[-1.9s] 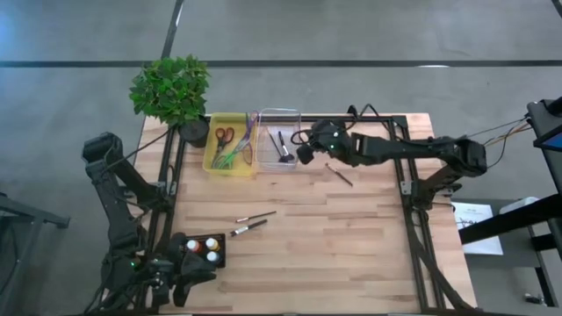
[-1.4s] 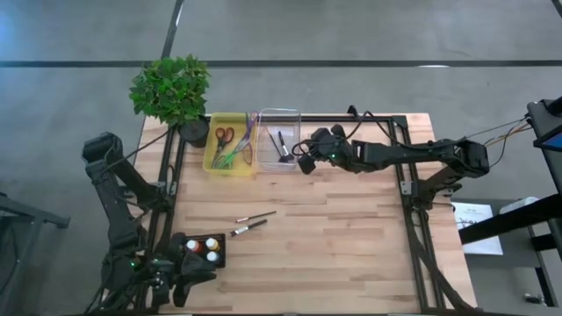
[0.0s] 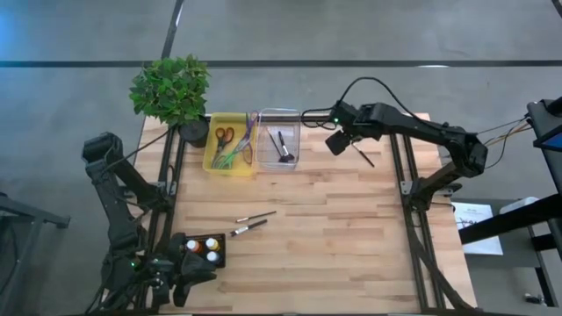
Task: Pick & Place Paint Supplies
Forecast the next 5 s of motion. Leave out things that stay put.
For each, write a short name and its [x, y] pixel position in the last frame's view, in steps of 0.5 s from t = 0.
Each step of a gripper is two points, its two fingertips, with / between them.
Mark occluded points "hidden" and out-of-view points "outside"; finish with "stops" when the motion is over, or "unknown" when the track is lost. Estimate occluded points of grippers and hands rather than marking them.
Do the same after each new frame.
small black paintbrush: [363, 155] [363, 155] [363, 155] [363, 155] [363, 155] [362, 156] [361, 156] [352, 156] hidden hidden [276, 141]
robot's left gripper: [216, 270]/[216, 277] [216, 270]/[217, 277] [217, 269]/[217, 276] [217, 268]/[218, 275] [221, 264]/[222, 271] stops
robot's right gripper: [341, 137]/[350, 131] [345, 135]/[354, 129] [348, 141]/[356, 134] [347, 147]/[354, 140] [347, 146]/[355, 141] [349, 148]/[355, 145] [353, 147]/[353, 147] [346, 140]/[346, 140] [314, 146]/[314, 145] [272, 128]/[273, 128] [275, 123]/[275, 123]

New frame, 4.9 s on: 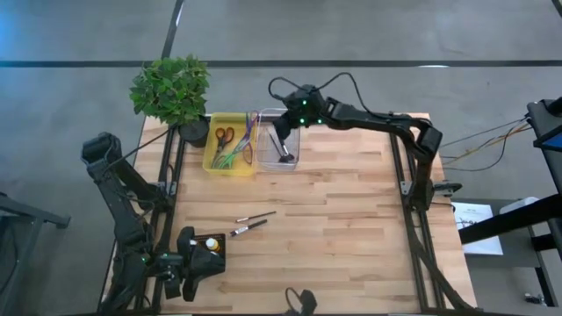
robot's left gripper: [225, 263]/[225, 270] [225, 263]/[225, 270] [225, 263]/[225, 270] [225, 263]/[225, 270] [230, 252]/[231, 260] [253, 221]/[252, 230] [249, 223]/[248, 230] [236, 228]/[236, 235] stops
robot's right gripper: [272, 121]/[272, 121] [281, 126]/[281, 126] [280, 126]/[281, 126] [278, 128]/[282, 125] [272, 142]/[275, 134] [287, 153]/[290, 142] [312, 153]/[315, 142] [331, 154]/[334, 143] [330, 159]/[332, 149] stops

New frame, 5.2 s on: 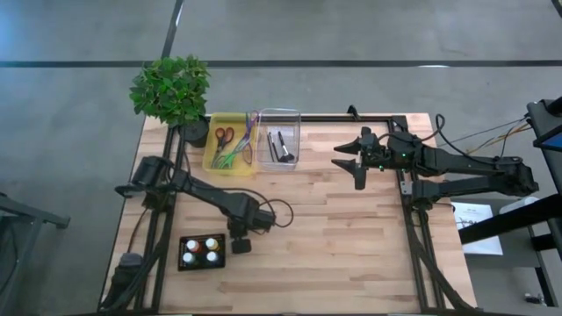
thick black paintbrush: hidden hidden [293, 162] hidden hidden hidden [274, 140] stops
thin black paintbrush: [256, 217] [256, 217] [256, 217] [256, 217] [256, 217] [256, 217] hidden [256, 217] [256, 217] [260, 217] [267, 218]
robot's left gripper: [236, 231]/[236, 232] [261, 231]/[261, 231] [276, 161]/[276, 161] [274, 139]/[274, 139] [272, 141]/[274, 144] [273, 158]/[275, 163] [259, 211]/[258, 218] [241, 217]/[241, 224] [235, 216]/[236, 223] stops

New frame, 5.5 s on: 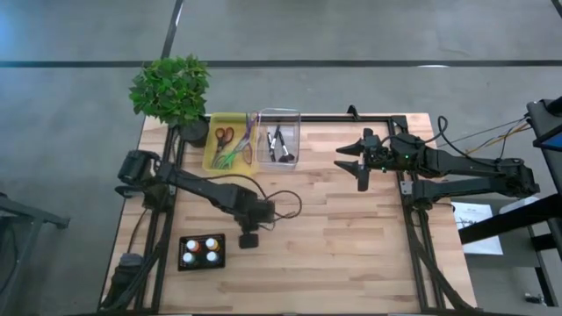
thin black paintbrush: [274, 219] [281, 163] [284, 132] [284, 133] [286, 139] [289, 143] stops
robot's left gripper: [253, 227]/[253, 227] [290, 187]/[290, 187] [277, 155]/[277, 155] [274, 150]/[276, 151] [278, 141]/[282, 147] [255, 159]/[257, 167] [244, 178]/[243, 188] [233, 182]/[232, 192] [230, 185]/[230, 194] [231, 188]/[230, 197] [230, 193]/[229, 201]
robot's right gripper: [334, 162]/[336, 151] [334, 162]/[336, 151] [334, 162]/[336, 151] [334, 162]/[336, 151] [334, 162]/[336, 151] [334, 162]/[336, 152] [334, 162]/[336, 151] [334, 162]/[336, 151] [334, 163]/[336, 152] [333, 165]/[334, 154] [332, 177]/[331, 164]

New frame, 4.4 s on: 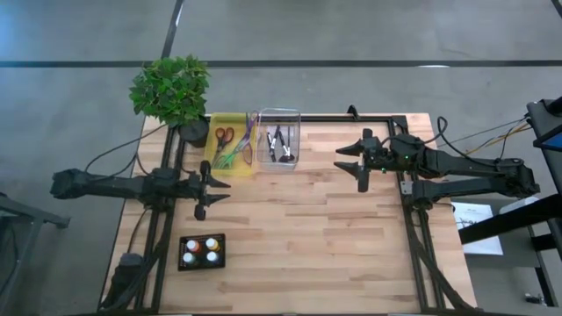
robot's right gripper: [333, 163]/[335, 152] [332, 176]/[332, 162] [345, 184]/[342, 170] [359, 185]/[359, 173] [354, 183]/[354, 172] stops

